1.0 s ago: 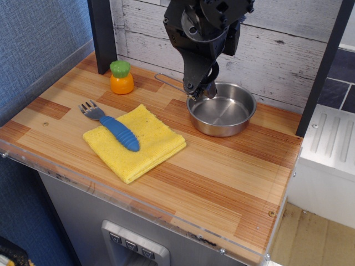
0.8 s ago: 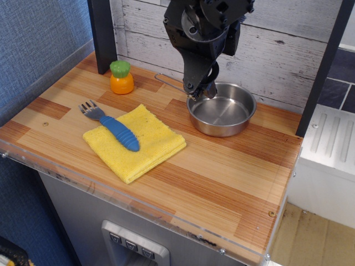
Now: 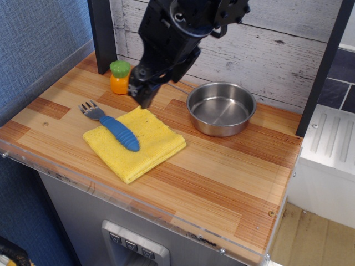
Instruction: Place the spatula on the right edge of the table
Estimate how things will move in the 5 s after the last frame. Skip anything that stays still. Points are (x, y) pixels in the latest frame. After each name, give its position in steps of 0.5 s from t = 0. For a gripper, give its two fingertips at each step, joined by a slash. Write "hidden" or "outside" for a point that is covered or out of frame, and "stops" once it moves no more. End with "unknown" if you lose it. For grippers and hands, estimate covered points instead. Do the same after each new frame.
blue-handled fork spatula: (110, 126) (110, 126) (110, 126) (110, 126) (110, 126) (112, 127) (113, 127) (111, 119) (100, 84) (145, 73) (191, 96)
black robot gripper: (144, 107)/(176, 81) (110, 121)/(142, 99) (84, 145)/(116, 125) (94, 140)/(123, 123) (105, 137)/(134, 122) (112, 140)/(135, 127) (119, 144)/(136, 133) (116, 134)/(135, 124) (105, 102)/(126, 93) (140, 87)/(164, 81) (176, 108)/(203, 106)

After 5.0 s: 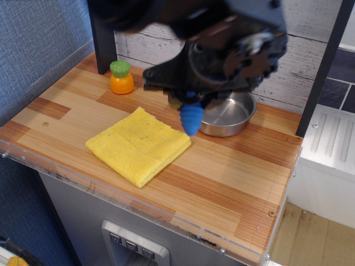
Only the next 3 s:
blue-handled fork spatula: (191, 96) (217, 143) (236, 166) (241, 171) (234, 174) (232, 177) (232, 177)
black robot gripper: (176, 108)/(203, 106) (197, 152)/(227, 160) (214, 176)/(243, 187) (220, 183)/(248, 193) (216, 187)/(244, 195) (203, 189)/(248, 201) (206, 180)/(256, 194)

